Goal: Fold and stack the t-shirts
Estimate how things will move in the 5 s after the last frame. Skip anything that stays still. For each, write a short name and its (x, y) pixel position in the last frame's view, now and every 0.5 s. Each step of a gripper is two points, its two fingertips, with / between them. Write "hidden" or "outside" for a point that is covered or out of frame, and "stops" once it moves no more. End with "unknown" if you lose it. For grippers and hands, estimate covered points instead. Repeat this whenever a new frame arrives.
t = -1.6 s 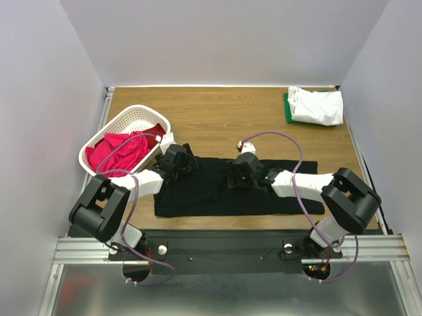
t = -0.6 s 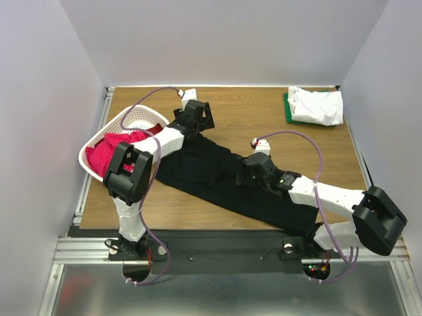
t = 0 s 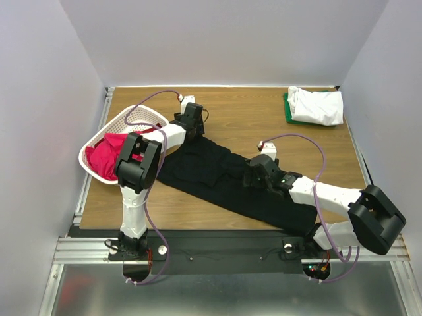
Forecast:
black t-shirt: (235, 183) (235, 183) (235, 183) (235, 183) (236, 183) (238, 182) (240, 181) (242, 174) (237, 166) (226, 161) (220, 159)
left gripper: (204, 134)/(196, 136) (200, 133)/(193, 135) (196, 132)/(191, 134) (193, 131)/(188, 133) (198, 123)/(185, 129) (208, 138)/(194, 142) (218, 152)/(203, 155) (223, 135)/(207, 138) (226, 119)/(211, 122) (230, 115)/(216, 117) (228, 102)/(215, 105)
right gripper: (245, 186)/(247, 167) (248, 186)/(250, 167) (251, 185)/(253, 168) (253, 185)/(256, 168) (252, 185)/(255, 168) (252, 184)/(254, 166) (251, 184)/(253, 165) (247, 181)/(249, 162) (240, 178)/(241, 158) (228, 177)/(229, 156) (230, 183)/(231, 161)

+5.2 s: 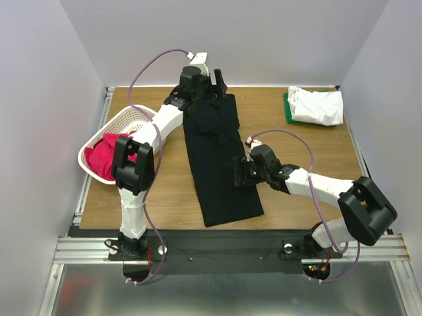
left gripper: (225, 93)/(213, 97) (220, 128)/(206, 130) (225, 123)/(211, 125) (228, 118)/(215, 120) (220, 110)/(208, 112) (208, 181)/(197, 184) (205, 181)/(195, 188) (203, 193)/(195, 199) (201, 204)/(196, 209) (199, 215)/(196, 218) (199, 215)/(196, 218)
right gripper: (236, 186)/(237, 163) (241, 194)/(242, 171) (243, 197)/(245, 174) (243, 195)/(245, 172) (252, 197)/(255, 175) (257, 213)/(260, 191) (255, 215)/(258, 196) (255, 214)/(258, 199) (256, 214)/(258, 203) (257, 214)/(258, 205) (257, 214)/(258, 206)

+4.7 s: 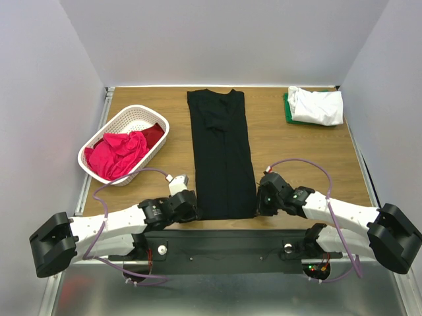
black t-shirt: (222, 155) (222, 155) (222, 155) (222, 155) (221, 149) (220, 140) (220, 133) (220, 128) stops
left gripper: (198, 215)/(195, 218) (200, 215)/(197, 218) (201, 216)/(198, 219) (202, 216)/(199, 219) (203, 202)/(200, 205) (200, 182)/(197, 185) (203, 155)/(199, 157) (201, 132)/(198, 135) (199, 129)/(196, 132) (202, 125)/(194, 130) (206, 131)/(195, 135)
right gripper: (257, 214)/(258, 205) (257, 214)/(258, 207) (257, 214)/(258, 208) (258, 213)/(258, 209) (255, 200)/(256, 196) (245, 183)/(245, 179) (242, 159)/(242, 154) (240, 138)/(240, 133) (238, 132)/(238, 128) (235, 132)/(235, 119) (235, 136)/(236, 116)

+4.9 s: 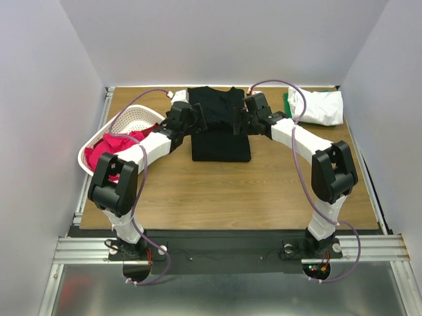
black t-shirt: (219, 125) (218, 126) (218, 127) (217, 128) (216, 129) (216, 131) (215, 132) stops
left gripper: (206, 128)/(195, 133) (207, 140)/(196, 145) (207, 152)/(196, 156) (205, 160)/(197, 163) (203, 161)/(199, 164) (204, 165)/(199, 168) (207, 169)/(202, 171) (209, 171)/(204, 174) (211, 173)/(205, 176) stops
right gripper: (235, 134)/(235, 114) (236, 143)/(237, 123) (237, 152)/(238, 132) (238, 156)/(239, 135) (234, 150)/(235, 128) (219, 143)/(219, 122) (214, 136)/(214, 116) (215, 131)/(215, 111) (229, 129)/(230, 108) (239, 153)/(239, 132) (244, 161)/(246, 142)

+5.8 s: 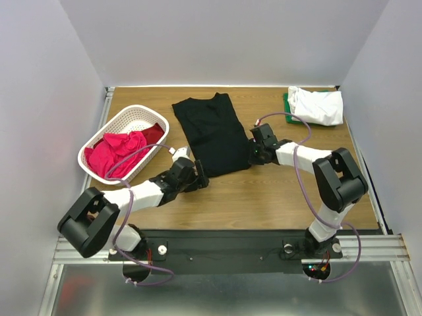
black t-shirt: (214, 135) (215, 137) (215, 137) (216, 138) (219, 140) (222, 142) (224, 148) (225, 157) (226, 160) (224, 153) (223, 148)
left gripper: (208, 184)/(198, 188) (206, 180)/(196, 187) (207, 176)/(198, 182) (207, 175)/(200, 180) (207, 178)/(201, 182) (206, 180)/(202, 183) (209, 184)/(205, 187) (213, 189)/(209, 192) (216, 187)/(212, 191) (213, 174)/(209, 178) (212, 165)/(208, 169)
right gripper: (249, 163)/(251, 153) (251, 167)/(252, 157) (251, 167)/(252, 157) (251, 169)/(253, 160) (253, 172)/(254, 164) (255, 175)/(255, 167) (259, 175)/(259, 168) (263, 172)/(264, 167) (261, 164)/(262, 160) (254, 149)/(255, 144) (250, 139)/(250, 133)

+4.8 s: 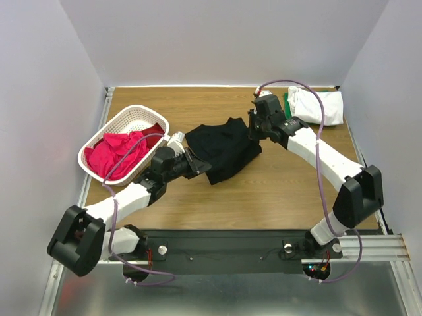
black t-shirt: (224, 149) (222, 146) (228, 161) (234, 175) (236, 172) (234, 164) (234, 158) (235, 151) stops
left gripper: (212, 165)/(208, 169) (212, 164)/(208, 168) (215, 182)/(211, 186) (218, 198)/(214, 202) (218, 183)/(214, 187) (213, 165)/(209, 170) (221, 146)/(210, 153) (228, 126)/(212, 136) (236, 140)/(220, 147) (231, 146)/(217, 154) (230, 147)/(216, 155)
right gripper: (250, 139)/(250, 134) (249, 138)/(249, 132) (258, 159)/(258, 154) (266, 177)/(267, 172) (265, 166)/(264, 161) (250, 148)/(250, 143) (250, 139)/(256, 138) (249, 130)/(261, 133) (266, 141)/(278, 143) (266, 141)/(281, 146) (260, 143)/(273, 147)

